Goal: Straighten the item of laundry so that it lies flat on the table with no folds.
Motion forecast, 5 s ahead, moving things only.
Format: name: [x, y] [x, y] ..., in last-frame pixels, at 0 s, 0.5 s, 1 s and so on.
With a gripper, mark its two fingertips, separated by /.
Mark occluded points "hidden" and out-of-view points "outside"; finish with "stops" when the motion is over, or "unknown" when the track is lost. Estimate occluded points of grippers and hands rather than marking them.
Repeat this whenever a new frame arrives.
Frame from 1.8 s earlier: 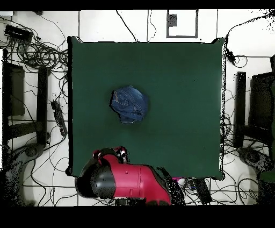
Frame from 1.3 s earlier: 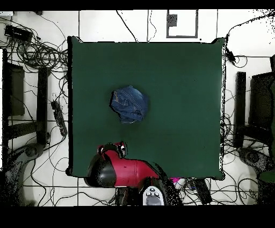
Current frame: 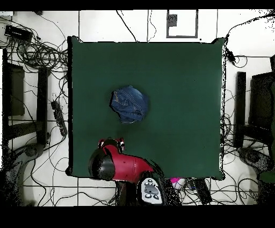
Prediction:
gripper: [112, 137]/[120, 137] [110, 129]/[119, 129] [106, 127]/[115, 127] [102, 126]/[111, 126] [100, 115]/[109, 115] [100, 102]/[109, 102] [100, 99]/[109, 99] [101, 96]/[110, 97] [101, 91]/[110, 92] [103, 89]/[112, 89] [104, 89]/[113, 89]

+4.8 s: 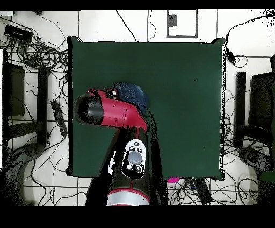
gripper: [103, 89]/[113, 89] [104, 89]/[113, 89] [103, 89]/[112, 89] [103, 90]/[112, 90] [103, 90]/[113, 90] [101, 87]/[111, 87] [102, 87]/[112, 87] [104, 86]/[114, 87] [107, 83]/[117, 84] [108, 77]/[118, 77] [116, 83]/[125, 83]

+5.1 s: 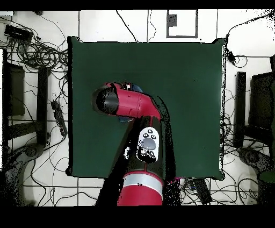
gripper: [118, 84]/[127, 84] [122, 87]/[131, 87] [123, 87]/[132, 87] [127, 88]/[136, 89] [132, 97]/[141, 98] [139, 113]/[148, 114] [147, 122]/[155, 123] [140, 122]/[148, 123] [131, 118]/[139, 119] [126, 122]/[135, 122] [122, 129]/[130, 129]

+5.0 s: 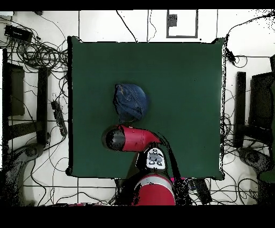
gripper: [122, 129]/[130, 129] [118, 135]/[126, 133] [118, 135]/[126, 133] [119, 134]/[126, 133] [119, 135]/[126, 133] [117, 129]/[125, 127] [116, 129]/[124, 127] [115, 128]/[124, 126] [115, 124]/[123, 122] stops

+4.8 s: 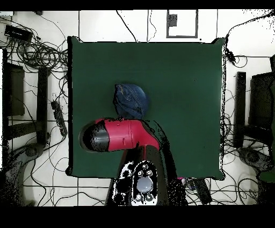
blue denim jeans: [131, 102] [131, 102] [131, 102] [131, 102] [131, 102] [131, 102] [131, 101] [131, 101] [128, 101] [123, 102] [114, 108]
gripper: [115, 123]/[124, 121] [115, 123]/[124, 121] [115, 123]/[124, 121] [115, 121]/[124, 119] [116, 115]/[125, 112] [122, 98]/[130, 96] [129, 91]/[138, 90] [129, 93]/[138, 93] [123, 92]/[132, 91] [121, 91]/[121, 91] [106, 95]/[106, 95]

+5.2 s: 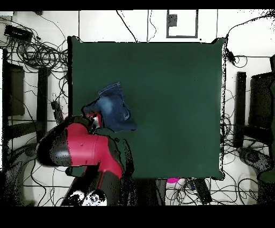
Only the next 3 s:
blue denim jeans: [110, 112] [112, 122] [121, 122] [130, 121] [123, 127] [127, 134] [125, 139]
gripper: [96, 110]/[96, 110] [91, 139]/[91, 139] [129, 131]/[129, 131] [150, 130]/[150, 130] [130, 157]/[130, 157] [128, 176]/[128, 176] [123, 178]/[123, 178]

